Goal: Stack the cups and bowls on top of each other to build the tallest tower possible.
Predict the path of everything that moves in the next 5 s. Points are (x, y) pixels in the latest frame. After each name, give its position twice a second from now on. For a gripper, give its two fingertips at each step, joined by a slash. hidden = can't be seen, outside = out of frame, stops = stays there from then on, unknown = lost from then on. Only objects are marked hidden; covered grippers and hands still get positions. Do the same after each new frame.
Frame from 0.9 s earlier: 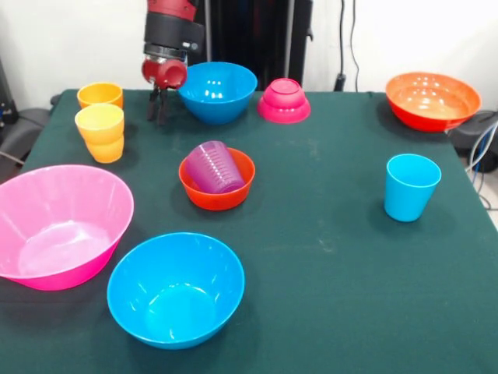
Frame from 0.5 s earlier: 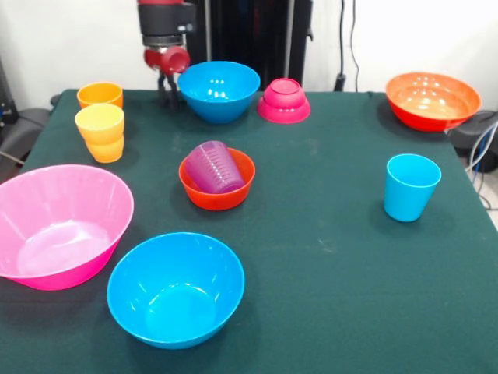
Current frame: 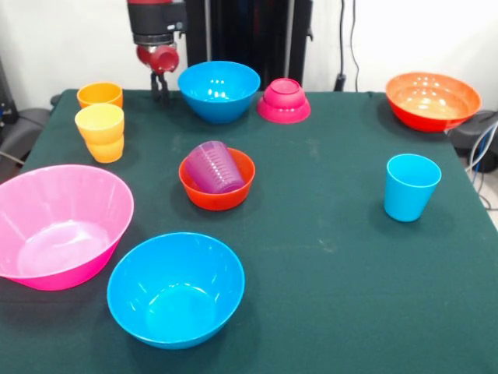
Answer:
blue bowl: (219, 91) (219, 91) (219, 91) (219, 91) (219, 91) (219, 91) (214, 77) (201, 76) (197, 77) (198, 73) (199, 70)
gripper: (165, 105)/(159, 100) (163, 104)/(159, 100) (174, 106)/(167, 101) (157, 107)/(148, 100) (193, 115)/(178, 111) (253, 119)/(234, 116) (267, 138)/(252, 132) (254, 137)/(241, 133) (217, 134)/(208, 130) (192, 131)/(185, 126) (172, 124)/(168, 119)

